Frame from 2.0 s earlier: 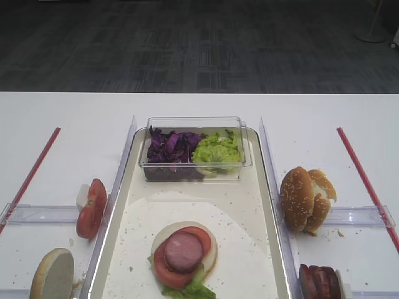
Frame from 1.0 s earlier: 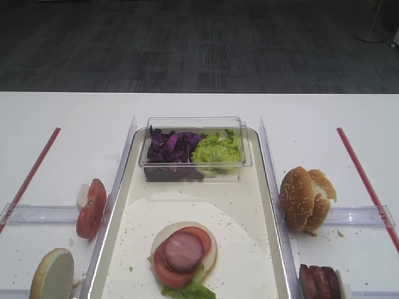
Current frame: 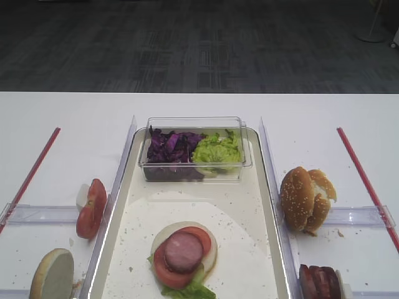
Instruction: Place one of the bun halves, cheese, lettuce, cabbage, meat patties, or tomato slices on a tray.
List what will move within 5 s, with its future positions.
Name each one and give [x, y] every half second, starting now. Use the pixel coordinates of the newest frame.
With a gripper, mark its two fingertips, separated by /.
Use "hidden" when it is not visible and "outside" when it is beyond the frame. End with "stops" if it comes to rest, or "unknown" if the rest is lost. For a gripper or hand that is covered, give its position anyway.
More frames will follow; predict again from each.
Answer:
robot's left gripper: outside outside outside outside outside/[32, 139] [26, 135]/[55, 134] [43, 135]/[71, 136] [94, 135]/[119, 141] [137, 119]/[162, 127] [162, 131]/[185, 139] [168, 140]/[182, 146]

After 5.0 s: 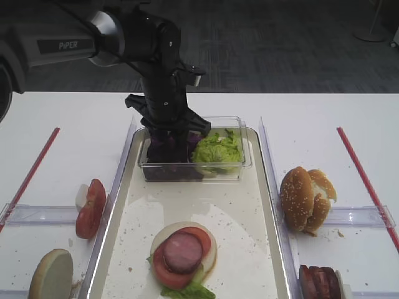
purple cabbage strip: [168, 146] [168, 148] [167, 150] [167, 152] [166, 152] [164, 145] [163, 138] [162, 130] [155, 142] [129, 176] [128, 206]
robot's left gripper: [168, 141]/[182, 147] [169, 141]/[180, 145] [167, 140]/[177, 144] [169, 147]/[176, 150] [171, 150]/[171, 150] [169, 133]/[169, 133] [165, 118]/[165, 118] [161, 114]/[161, 114] [173, 124]/[173, 124] [127, 169]/[127, 169] [135, 188]/[135, 188]

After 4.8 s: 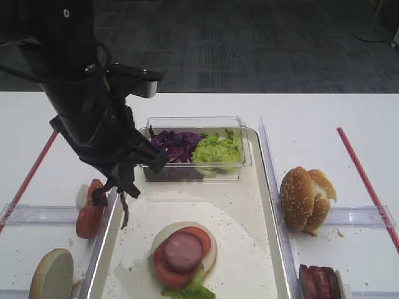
purple cabbage strip: [117, 198] [145, 219] [163, 233] [165, 237] [166, 238] [167, 237] stops
robot's left gripper: [126, 183]/[126, 183] [164, 206]/[164, 206] [181, 231]/[181, 231] [188, 238]/[188, 238] [188, 238]/[192, 241] [175, 230]/[207, 252] [169, 224]/[201, 246] [170, 218]/[203, 239] [176, 190]/[209, 212] [175, 191]/[208, 213] [171, 188]/[203, 210]

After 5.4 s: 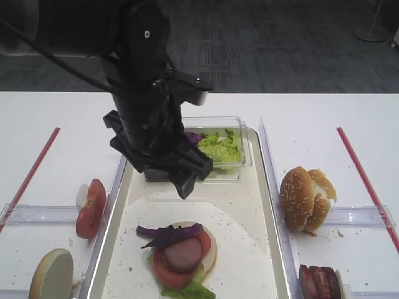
robot's left gripper: [154, 176]/[186, 194] [94, 148]/[127, 157] [34, 138]/[68, 141] outside/[22, 139] outside/[12, 148] outside outside outside outside stops

